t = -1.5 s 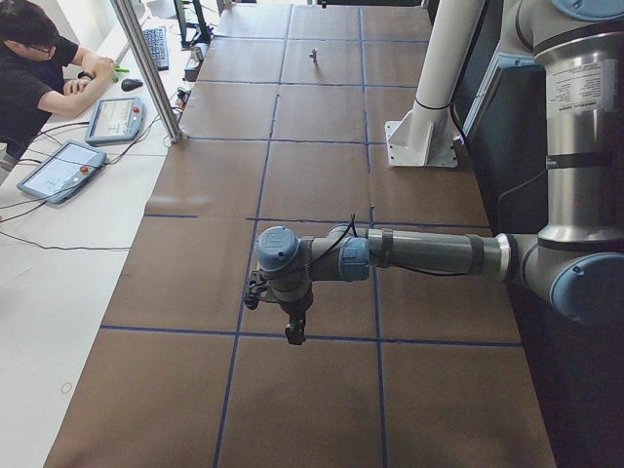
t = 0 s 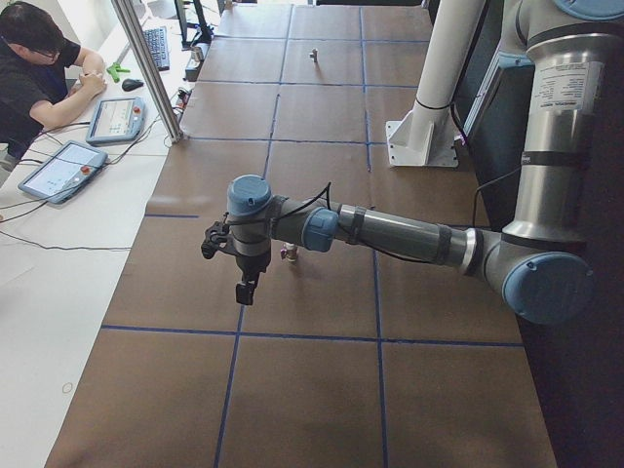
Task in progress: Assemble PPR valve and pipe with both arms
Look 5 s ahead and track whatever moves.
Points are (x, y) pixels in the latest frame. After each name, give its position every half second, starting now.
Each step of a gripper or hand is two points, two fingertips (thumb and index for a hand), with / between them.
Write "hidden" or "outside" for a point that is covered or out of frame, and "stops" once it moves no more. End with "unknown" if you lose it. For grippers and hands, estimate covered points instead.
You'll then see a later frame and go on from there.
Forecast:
white and brass PPR valve: (291, 250) (291, 250) (291, 250) (291, 250) (291, 250) (291, 250) (289, 243) (288, 236) (290, 214) (295, 176) (301, 137)
robot's left gripper: (251, 304)/(264, 275) (258, 267)/(268, 241) (278, 250)/(284, 225) (290, 252)/(294, 228) (290, 256)/(293, 232) (292, 258)/(295, 235) (293, 251)/(294, 240) (292, 242)/(294, 233) (287, 212)/(288, 203) (299, 159)/(299, 152) (306, 127)/(304, 122)

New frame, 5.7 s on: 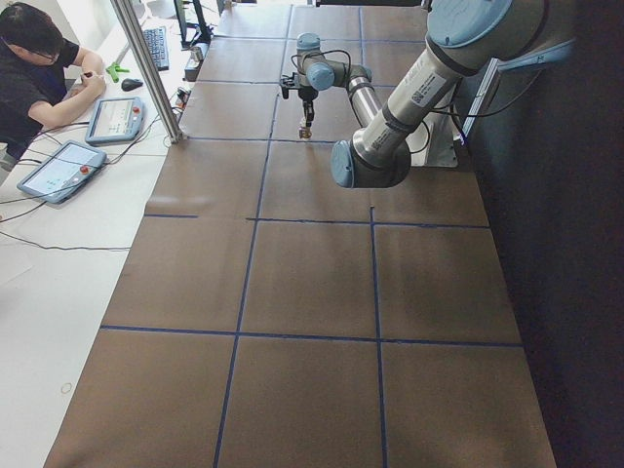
robot's left gripper: (309, 127)/(308, 121) (310, 129)/(309, 123) (311, 131)/(309, 119) (309, 131)/(308, 116) (282, 171)/(292, 153) (254, 265)/(269, 240) (285, 343)/(296, 306) (296, 352)/(304, 314) stops
robot's right gripper: (318, 8)/(315, 0) (318, 8)/(315, 1) (318, 8)/(315, 1) (317, 8)/(314, 0) (315, 7)/outside (309, 6)/outside (302, 17)/(301, 10) (307, 39)/(306, 31) (312, 52)/(313, 42) (316, 54)/(316, 44) (316, 55)/(316, 46)

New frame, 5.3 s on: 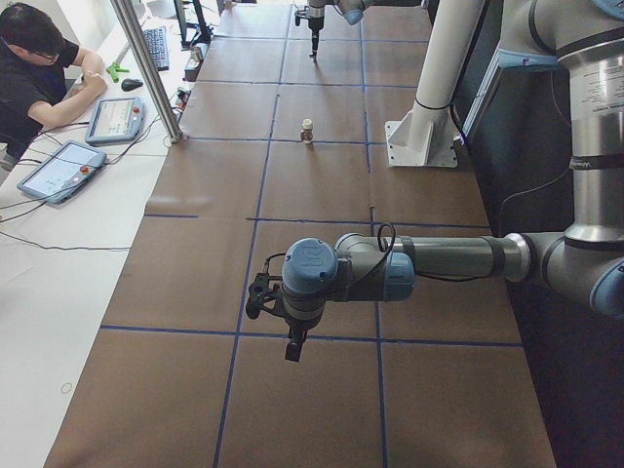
small metal pipe fitting: (314, 56) (314, 56) (310, 55) (306, 55) (300, 56) (293, 63) (304, 79) (309, 92) (309, 100) (308, 109) (308, 114)
robot's left gripper: (295, 351)/(304, 314) (295, 351)/(304, 314) (295, 351)/(304, 313) (294, 350)/(303, 312) (293, 347)/(301, 309) (293, 345)/(297, 307) (293, 331)/(299, 296) (294, 327)/(300, 293) stops
robot's right gripper: (315, 56)/(315, 47) (315, 58)/(315, 49) (316, 57)/(315, 54) (315, 56)/(315, 53) (299, 56)/(300, 54) (292, 64)/(295, 61) (304, 82)/(307, 79) (311, 94)/(315, 91) (305, 107)/(309, 104) (307, 114)/(311, 110) (308, 115)/(312, 112)

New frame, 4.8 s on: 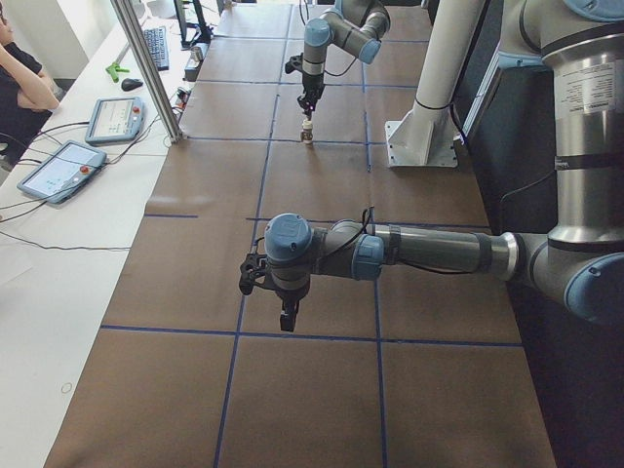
hand on the left: outside outside outside outside (53, 51)/(60, 46) (52, 56)/(60, 51) (52, 60)/(60, 57) (55, 66)/(65, 62) (59, 72)/(70, 68) (60, 79)/(71, 78) (59, 85)/(67, 89)
hand on the right: outside outside outside outside (58, 75)/(65, 78) (58, 79)/(65, 80) (59, 82)/(66, 80) (61, 79)/(69, 78) (64, 77)/(73, 75) (63, 81)/(72, 80) (61, 89)/(68, 89)
robot's left gripper: (291, 324)/(297, 290) (290, 324)/(297, 290) (290, 324)/(296, 290) (288, 323)/(295, 289) (288, 324)/(295, 290) (288, 325)/(295, 291) (285, 325)/(292, 291) (285, 326)/(292, 292) (290, 339)/(296, 304) (297, 346)/(301, 311) (301, 347)/(305, 312)
robot's right gripper: (308, 115)/(313, 112) (308, 116)/(312, 112) (306, 118)/(311, 114) (307, 119)/(312, 116) (309, 121)/(313, 117) (303, 121)/(314, 110) (286, 103)/(295, 90) (270, 62)/(273, 50) (285, 26)/(284, 15) (311, 5)/outside (324, 2)/outside

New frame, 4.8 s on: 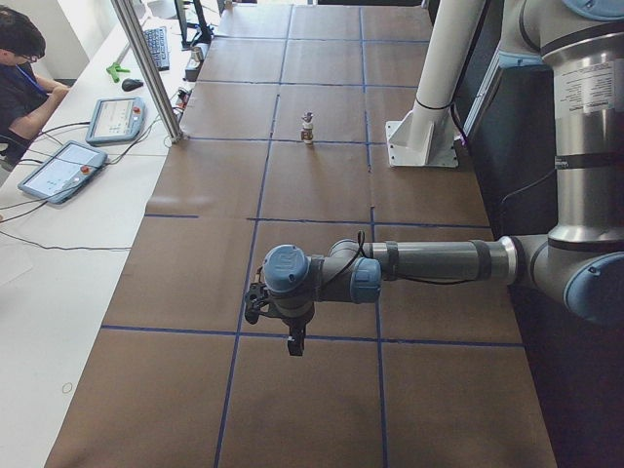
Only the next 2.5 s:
hand on the left: (59, 85)/(67, 89) (59, 84)/(67, 88) (60, 82)/(69, 86) (63, 77)/(74, 80) (50, 69)/(57, 69) (39, 61)/(42, 58)
hand on the right: (60, 89)/(68, 89) (61, 89)/(68, 89) (62, 91)/(68, 89) (62, 93)/(69, 91) (49, 80)/(54, 76) (38, 67)/(41, 61)

